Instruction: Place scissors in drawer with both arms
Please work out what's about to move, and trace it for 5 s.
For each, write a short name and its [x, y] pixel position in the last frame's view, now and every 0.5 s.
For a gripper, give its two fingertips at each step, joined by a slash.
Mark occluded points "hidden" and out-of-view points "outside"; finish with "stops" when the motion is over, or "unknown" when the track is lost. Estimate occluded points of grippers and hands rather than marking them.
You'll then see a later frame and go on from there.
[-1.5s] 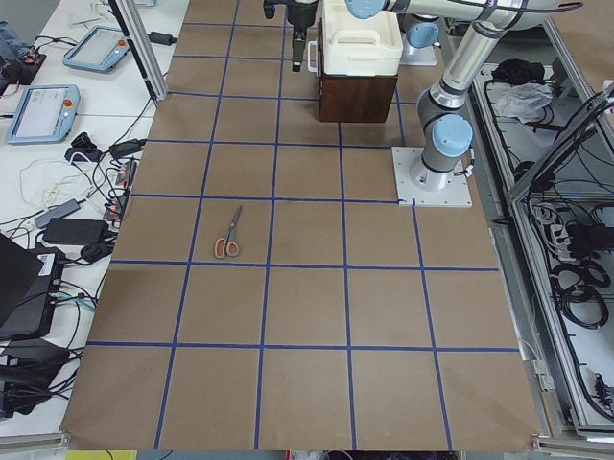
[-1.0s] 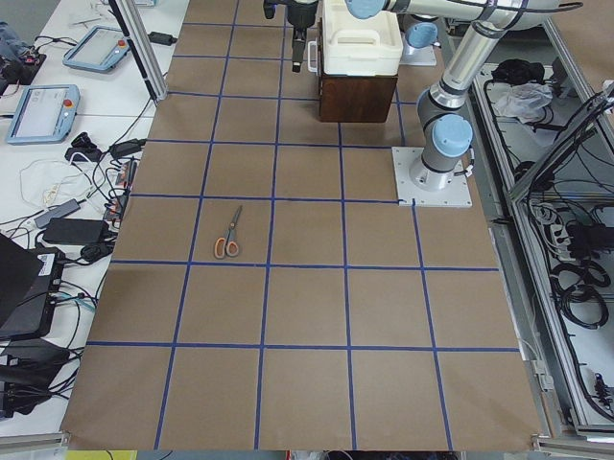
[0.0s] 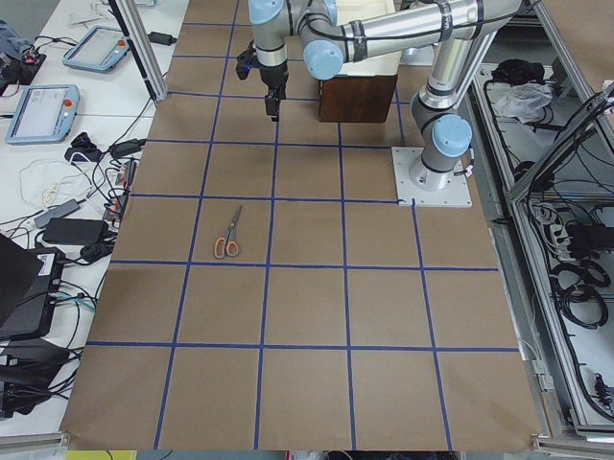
robot's left gripper: [278, 118]/[284, 98] [264, 161]/[272, 141] [254, 183]/[271, 166] [246, 207]/[270, 196] [231, 216]/[258, 211] [218, 220]/[245, 223] [220, 225]/[245, 229] [221, 226]/[246, 230] [223, 227]/[246, 230] [226, 228]/[243, 231] [227, 228]/[241, 231]
robot's right gripper: outside outside [274, 1]/outside [276, 20]/[297, 14] [277, 35]/[299, 28] [279, 45]/[301, 38] [281, 52]/[303, 45] [283, 58]/[304, 50] [286, 60]/[307, 51] stops

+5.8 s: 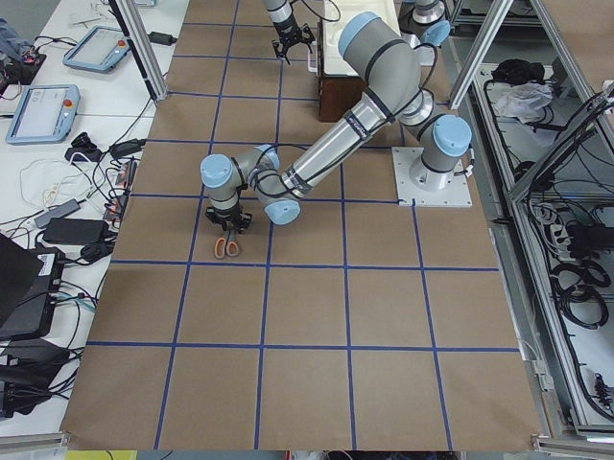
orange-handled scissors: [229, 235] [230, 235] [230, 236] [230, 235] [230, 235] [234, 224] [245, 190] [258, 154] [274, 116] [286, 91] [288, 86]
wooden drawer with white handle: [341, 61] [341, 61] [341, 61] [341, 61] [341, 61] [340, 61] [337, 61] [335, 61] [331, 61] [327, 61] [322, 61]
robot's left gripper: [227, 228]/[241, 231] [227, 230]/[241, 232] [228, 230]/[241, 233] [229, 231]/[240, 232] [230, 231]/[238, 232] [228, 227]/[236, 228] [235, 198]/[244, 198] [256, 144]/[266, 143] [274, 99]/[284, 99] [284, 87]/[293, 86] [281, 86]/[290, 86]
robot's right gripper: [291, 64]/[312, 54] [294, 67]/[314, 56] [295, 68]/[315, 58] [294, 68]/[314, 58] [295, 70]/[314, 59] [294, 71]/[314, 60] [288, 71]/[308, 62] [284, 71]/[304, 61] [281, 71]/[301, 62] [277, 70]/[297, 61] [272, 71]/[293, 62]

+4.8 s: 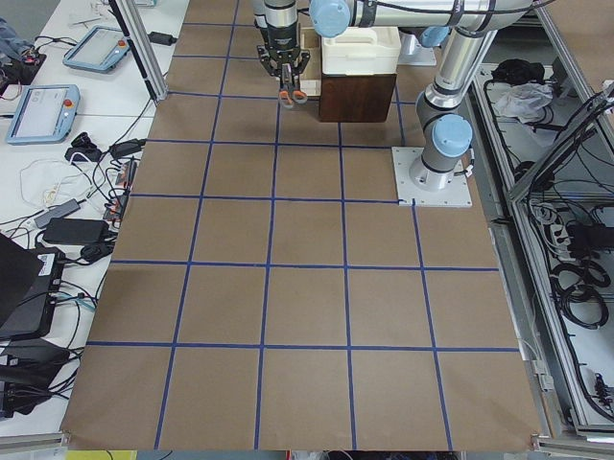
wooden drawer with white handle: [323, 61] [319, 61] [315, 61] [311, 61] [308, 61] [304, 61] [301, 61] stops
robot's left gripper: [283, 88]/[293, 87] [275, 84]/[285, 84] stops
robot's right gripper: [274, 71]/[294, 62] [269, 71]/[290, 62] [266, 69]/[286, 61] [264, 68]/[284, 59] [261, 68]/[281, 59] [257, 68]/[277, 60] [255, 68]/[275, 59] [253, 67]/[273, 59] [252, 67]/[272, 59] [251, 66]/[270, 58] [249, 52]/[269, 45]

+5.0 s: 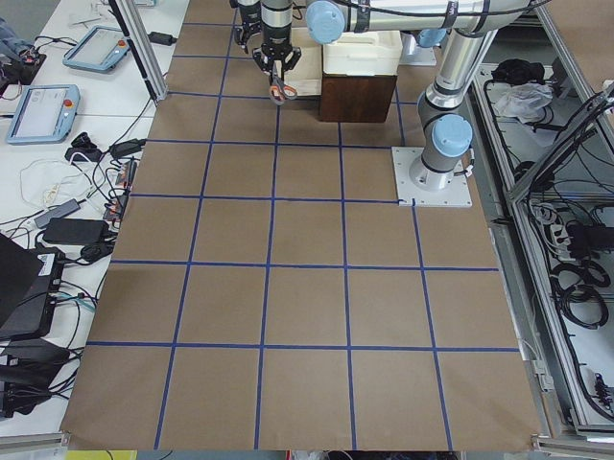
orange-handled scissors: [280, 81] [281, 73] [282, 63] [284, 55] [287, 53] [291, 52] [294, 54] [296, 55] [298, 57] [299, 61] [299, 64]
robot's left gripper: [273, 82]/[282, 82] [274, 76]/[283, 76] [278, 61]/[286, 62] [279, 49]/[287, 50] [281, 50]/[289, 50] [287, 53]/[295, 53] [292, 55]/[299, 55] [294, 57]/[302, 57] [297, 56]/[304, 55] [293, 52]/[315, 49] [291, 48]/[314, 46]
robot's right gripper: [249, 53]/[269, 46] [251, 20]/[264, 9] outside outside outside stops

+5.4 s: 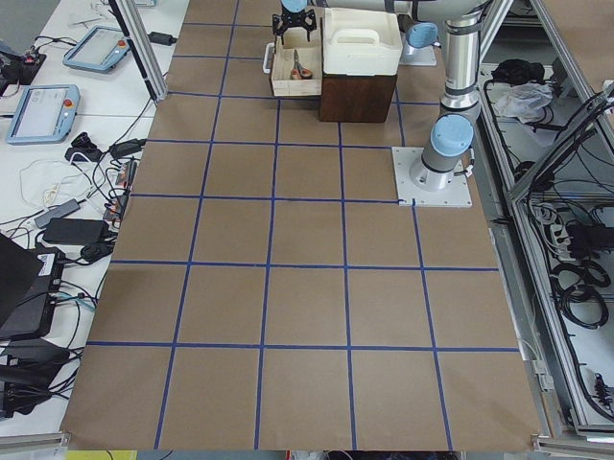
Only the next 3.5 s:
robot's left gripper: [281, 44]/[305, 41] [266, 46]/[290, 40] [269, 54]/[286, 43] [278, 52]/[283, 36] stops

